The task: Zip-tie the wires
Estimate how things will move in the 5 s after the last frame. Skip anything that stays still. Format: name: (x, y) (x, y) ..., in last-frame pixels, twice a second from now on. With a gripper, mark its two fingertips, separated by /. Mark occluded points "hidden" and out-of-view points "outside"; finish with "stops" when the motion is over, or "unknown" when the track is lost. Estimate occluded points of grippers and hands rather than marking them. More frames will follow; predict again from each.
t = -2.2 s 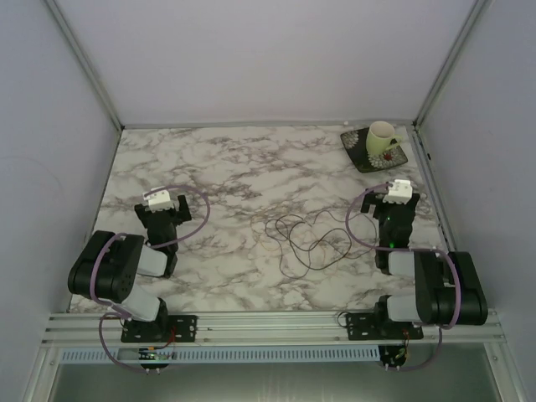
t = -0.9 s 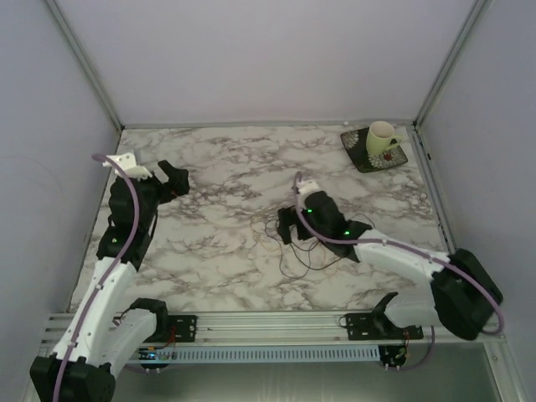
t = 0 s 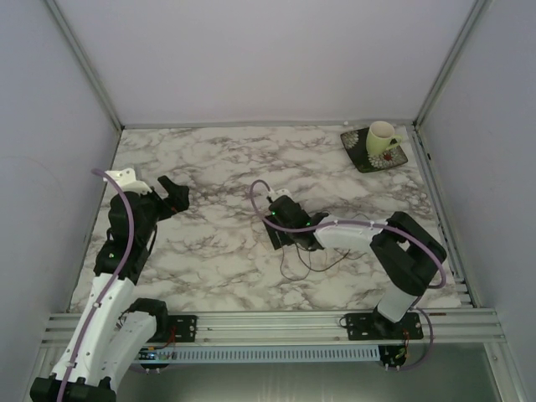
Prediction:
yellow wire: (281, 229) (320, 222) (349, 216) (345, 211) (343, 209) (343, 209) (345, 205) (344, 204) (341, 208) stops
black wire: (307, 240) (346, 241) (367, 240) stops
thin grey-brown wire: (325, 240) (352, 239) (375, 236) stops
robot's left gripper: (159, 196)/(186, 187) (167, 197)/(193, 189) (203, 198)/(229, 195) (234, 180)/(260, 179) (234, 177)/(260, 175) (233, 175)/(259, 175) (250, 154)/(273, 165) (301, 167)/(315, 194) (323, 172)/(329, 187) (328, 179)/(331, 187) (326, 180)/(330, 192)
robot's right gripper: (276, 239)/(294, 231) (315, 222)/(335, 219) (350, 214)/(371, 216) (348, 186)/(371, 188) (349, 193)/(361, 193) (353, 194)/(354, 194) (350, 163)/(351, 163) (331, 178)/(332, 178) (329, 188)/(330, 188) (330, 191)/(331, 191) (331, 194)/(332, 194)

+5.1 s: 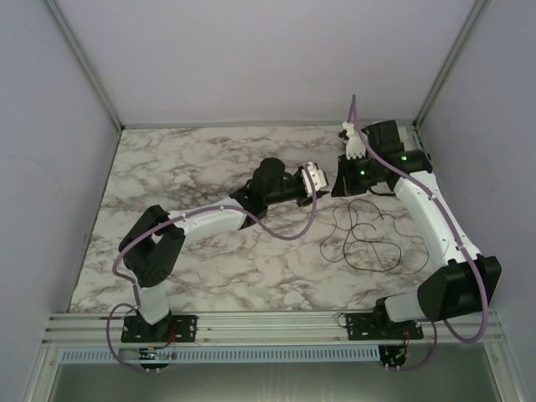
yellow wire: (340, 211) (338, 211) (320, 209) (298, 208) (293, 203) (287, 191) (269, 183) (254, 179) (256, 197) (258, 214) (258, 214)
robot's left gripper: (326, 179)/(330, 192) (329, 183)/(330, 185) (302, 166)/(302, 166) (271, 155)/(271, 155) (268, 158)/(268, 158) (257, 137)/(258, 137) (226, 105)/(227, 105) (212, 111)/(212, 111) (205, 150)/(206, 150) (199, 152)/(200, 152) (201, 153)/(202, 153)
robot's right gripper: (331, 194)/(332, 194) (329, 195)/(330, 195) (329, 180)/(347, 176) (316, 207)/(332, 207) (300, 224)/(314, 223) (314, 229)/(327, 227) (353, 231)/(367, 232) (354, 210)/(371, 213) (313, 216)/(329, 217) (300, 228)/(317, 230) (304, 232)/(318, 235)

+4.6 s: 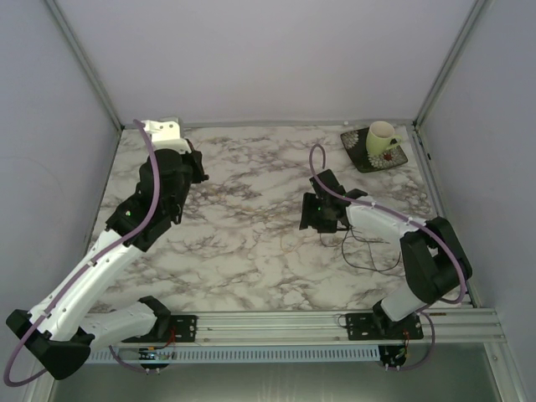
yellow wire: (258, 214) (258, 214) (257, 221) (262, 231) (267, 237) (269, 239) (270, 239) (270, 237) (274, 236) stops
thin grey-brown wire: (373, 240) (373, 240) (373, 239) (382, 238) (387, 238) stops
robot's left gripper: (199, 152)/(200, 152) (201, 153)/(201, 152) (179, 174)/(180, 174) (183, 216)/(183, 216) (188, 225)/(189, 225) (190, 233)/(190, 233) (192, 236)/(192, 236) (191, 236)/(193, 234) (176, 235)/(193, 222) (173, 211)/(194, 197) (180, 214)/(202, 202)
robot's right gripper: (300, 228)/(316, 231) (308, 232)/(316, 234) (335, 220)/(336, 220) (385, 218)/(386, 218) (406, 224)/(407, 224) (409, 226)/(409, 226) (397, 231)/(398, 231) (391, 220)/(400, 223) (389, 198)/(404, 203) (369, 192)/(384, 196) (339, 208)/(352, 210)

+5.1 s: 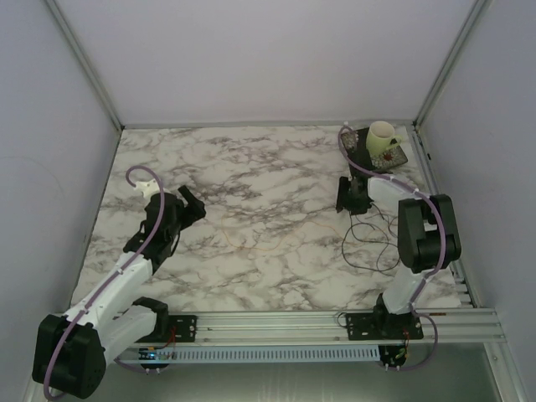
black wire: (367, 237) (367, 237) (367, 235) (367, 232) (358, 218) (353, 215) (351, 214) (345, 212) (340, 212) stops
robot's left gripper: (180, 214)/(202, 203) (197, 221)/(218, 214) (214, 219)/(227, 216) (223, 221)/(223, 221) (218, 220)/(219, 220) (207, 231)/(210, 230) (189, 221)/(210, 212) (236, 172)/(255, 166) (296, 172)/(311, 165) (316, 177)/(327, 173) (326, 178)/(327, 178)
robot's right gripper: (339, 211)/(350, 213) (348, 212)/(349, 212) (350, 206)/(351, 206) (358, 195)/(358, 195) (382, 165)/(382, 165) (387, 164)/(387, 164) (370, 173)/(371, 173) (339, 197)/(340, 197) (326, 201)/(327, 201) stops

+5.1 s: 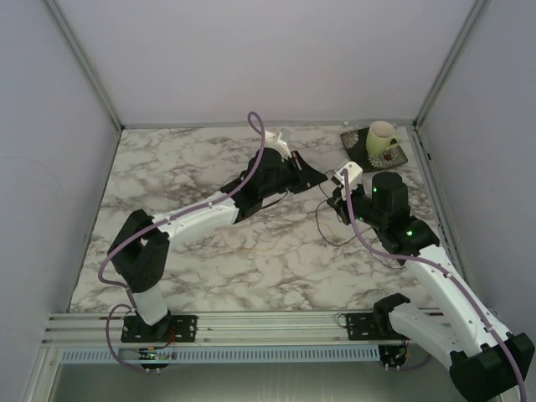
black wire: (339, 210) (323, 203) (319, 202) (314, 201) (310, 196) (309, 185) (293, 170) (270, 169) (270, 187) stops
robot's left gripper: (326, 177)/(326, 177) (300, 158)/(301, 158) (291, 160)/(292, 160) (290, 158)/(290, 158) (285, 151)/(286, 151) (276, 138)/(277, 138) (238, 112)/(238, 112) (201, 113)/(201, 113) (217, 148)/(218, 148) stops
robot's right gripper: (327, 201)/(327, 200) (326, 200)/(347, 189) (332, 213)/(355, 210) (335, 207)/(346, 206) (335, 203)/(338, 202) (340, 208)/(342, 208) (345, 216)/(348, 217) (348, 219)/(352, 220) (343, 211)/(361, 214) (337, 189)/(354, 189) (290, 207)/(305, 202)

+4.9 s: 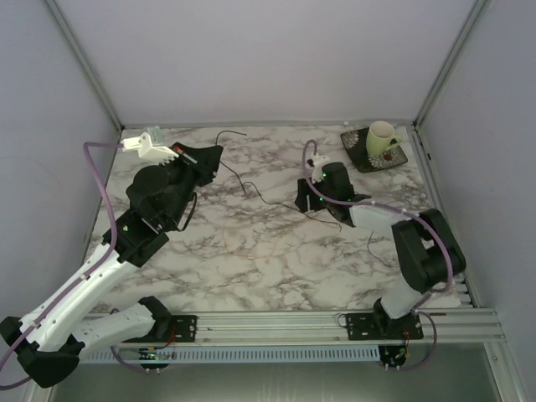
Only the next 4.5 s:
yellow wire: (273, 240) (273, 240) (273, 240) (273, 240) (273, 240) (273, 240) (273, 240) (273, 240) (271, 238) (257, 236)
black wire: (266, 188) (265, 185) (269, 186) (277, 208) (282, 224) (286, 226) (285, 227) (285, 227) (281, 223) (266, 227)
robot's left gripper: (219, 146)/(220, 146) (218, 143)/(219, 142) (208, 144)/(208, 144) (214, 195)/(215, 195) (215, 217)/(215, 217) (219, 227)/(220, 226) (215, 235)/(222, 232) (218, 231)/(222, 229) (214, 228)/(215, 228) (175, 227)/(175, 227)
robot's right gripper: (295, 202)/(311, 197) (289, 211)/(299, 207) (308, 210)/(308, 210) (321, 213)/(321, 213) (327, 226)/(328, 226) (334, 231)/(334, 231) stops

